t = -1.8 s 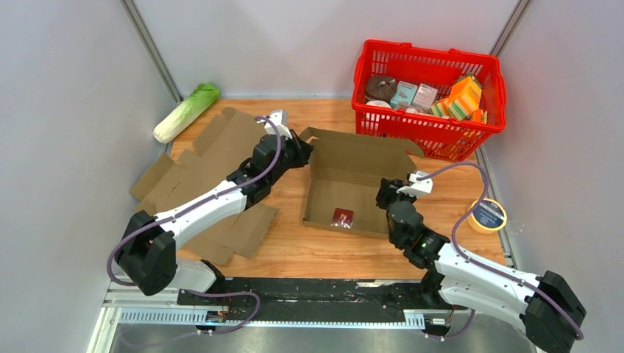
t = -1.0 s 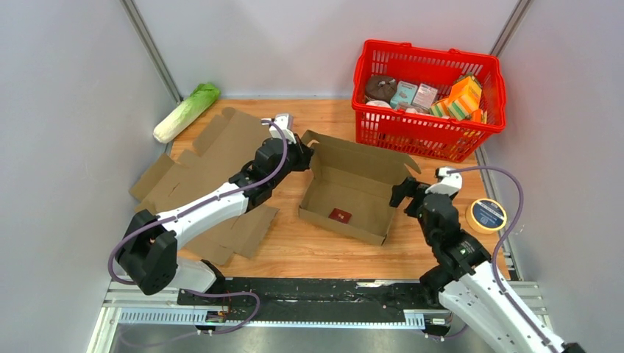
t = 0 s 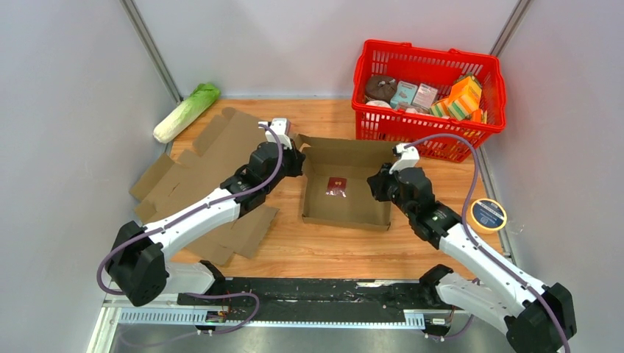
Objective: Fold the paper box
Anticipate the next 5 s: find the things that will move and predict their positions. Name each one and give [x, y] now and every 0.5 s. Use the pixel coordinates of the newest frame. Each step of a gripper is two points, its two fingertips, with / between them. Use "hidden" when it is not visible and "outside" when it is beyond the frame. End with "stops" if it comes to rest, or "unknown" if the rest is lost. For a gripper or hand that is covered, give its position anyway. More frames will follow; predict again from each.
brown cardboard box: [347, 182] [345, 188] [340, 195] [337, 201] [334, 206] [336, 207] [336, 207] [342, 205] [348, 205] stops
robot's left gripper: [303, 154]/[303, 154] [306, 155]/[306, 155] [302, 164]/[302, 164] [284, 190]/[293, 191] [281, 199]/[284, 200] [315, 211]/[316, 211] [295, 187]/[307, 187] [290, 191]/[306, 190] [299, 192]/[313, 190] [308, 197]/[320, 192] [312, 191]/[321, 185]
robot's right gripper: [369, 179]/[371, 179] [366, 185]/[383, 184] [352, 157]/[379, 152] [325, 189]/[345, 189] [323, 211]/[340, 212] [353, 215]/[372, 218] [370, 220]/[382, 226] [377, 213]/[385, 219] [385, 212]/[389, 218] stops

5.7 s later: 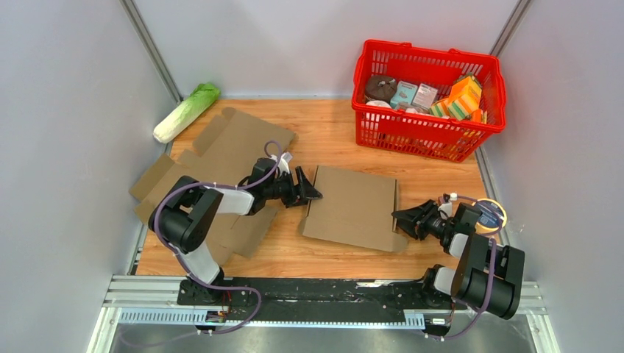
brown cardboard box: [352, 208] [351, 209] [352, 209] [353, 208] [356, 206] [356, 202] [346, 199] [339, 206] [337, 208] stops
robot's left gripper: [310, 201]/[322, 196] [301, 197]/[315, 194] [300, 200]/[312, 197] [303, 201]/[316, 197] [313, 199]/[323, 193] [321, 199]/[328, 191] [308, 202]/[313, 189] [298, 210]/[303, 195] [297, 213]/[302, 197] [296, 212]/[302, 196] [291, 212]/[298, 197]
robot's right gripper: [392, 212]/[393, 219] [395, 196]/[404, 211] [393, 180]/[400, 190] [394, 183]/[396, 187] [397, 183]/[398, 186] [389, 180]/[401, 195] [331, 193]/[358, 174] [317, 238]/[328, 206] [317, 232]/[327, 202] [320, 230]/[329, 205] [323, 230]/[331, 208]

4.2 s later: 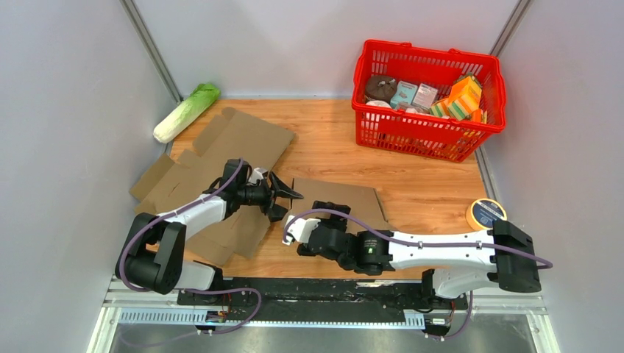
brown cardboard box: [337, 209] [335, 207] [327, 206] [318, 204] [328, 197] [333, 196] [328, 193] [323, 194] [336, 189] [347, 188] [351, 196]
robot's left gripper: [297, 213]/[302, 197] [296, 210]/[301, 194] [283, 214]/[292, 202] [285, 213]/[294, 203] [287, 207]/[290, 192] [287, 209]/[289, 193] [286, 210]/[288, 194] [282, 211]/[285, 194] [280, 208]/[282, 194] [276, 189]/[278, 174] [258, 190]/[269, 185]
robot's right gripper: [318, 231]/[329, 203] [320, 228]/[329, 207] [323, 231]/[330, 209] [332, 220]/[344, 199] [327, 230]/[343, 201] [319, 223]/[333, 194] [313, 221]/[324, 193] [307, 216]/[314, 199] [311, 217]/[319, 200] [327, 207]/[339, 191] [341, 217]/[352, 197]

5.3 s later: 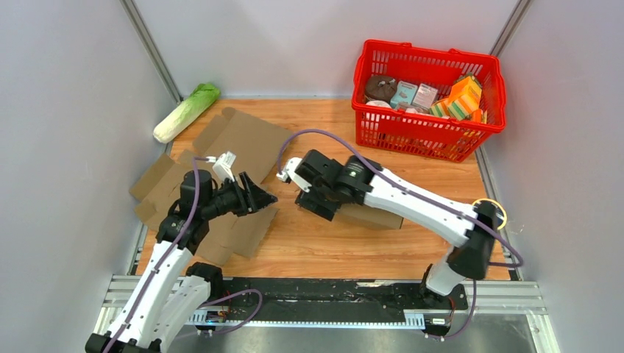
brown cardboard box: [354, 202] [352, 213] [350, 215] [350, 213] [351, 212] [351, 212] [349, 211] [345, 210] stops
robot's left gripper: [266, 199]/[276, 197] [264, 202]/[277, 199] [279, 191]/[290, 193] [286, 189]/[294, 198] [294, 183]/[300, 190] [296, 179]/[303, 187] [302, 183]/[302, 183] [300, 182]/[300, 182] [298, 185]/[298, 185] stops
robot's right gripper: [325, 211]/[335, 189] [323, 218]/[338, 192] [340, 225]/[357, 198] [344, 218]/[361, 196] [344, 217]/[360, 196] [344, 216]/[359, 196] [344, 215]/[358, 195] [341, 214]/[355, 194] stops

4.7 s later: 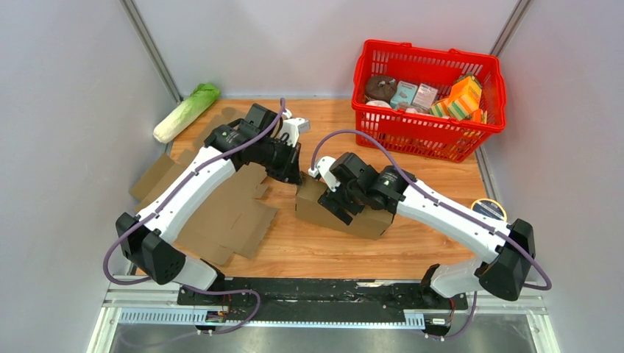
brown cardboard box: [344, 208] [344, 209] [344, 213] [341, 214] [340, 214] [339, 214] [340, 214] [337, 216] [333, 219] [333, 216] [329, 214]
robot's left gripper: [303, 184]/[303, 184] [297, 192]/[297, 192] [296, 195]/[296, 195] [291, 194]/[291, 194] [290, 194]/[290, 194] [290, 195]/[290, 195] [291, 196]/[291, 196] [290, 200]/[290, 200] [286, 198]/[286, 198] [285, 197]/[285, 197] [281, 196]/[281, 196]
robot's right gripper: [341, 214]/[355, 192] [338, 213]/[357, 189] [375, 203]/[406, 194] [382, 209]/[409, 203] [393, 209]/[400, 207] [389, 212]/[389, 212] [389, 207]/[389, 207] [380, 208]/[389, 209] [366, 216]/[393, 216] [369, 200]/[387, 225] [365, 200]/[377, 231]

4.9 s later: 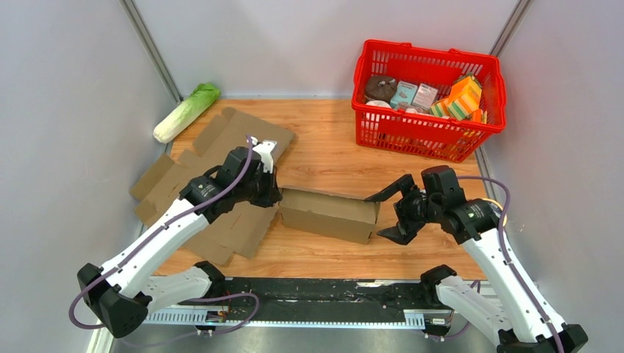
brown cardboard box: [329, 215] [330, 210] [329, 206] [328, 203] [325, 201] stops
robot's left gripper: [281, 196]/[281, 196] [281, 196]/[281, 196] [281, 197]/[281, 197] [282, 197]/[282, 197] [271, 203]/[283, 210] [293, 174]/[294, 175] [300, 191]/[300, 191] [298, 189]/[298, 189] [293, 204]/[293, 204] [290, 177]/[290, 177] [289, 184]/[289, 184]
robot's right gripper: [365, 201]/[378, 231] [368, 190]/[373, 222] [367, 180]/[373, 210] [366, 182]/[372, 206] [361, 179]/[367, 203] [360, 178]/[367, 201] [357, 177]/[364, 199] [354, 176]/[364, 197] [358, 164]/[370, 176] [356, 167]/[367, 175] [357, 172]/[367, 177]

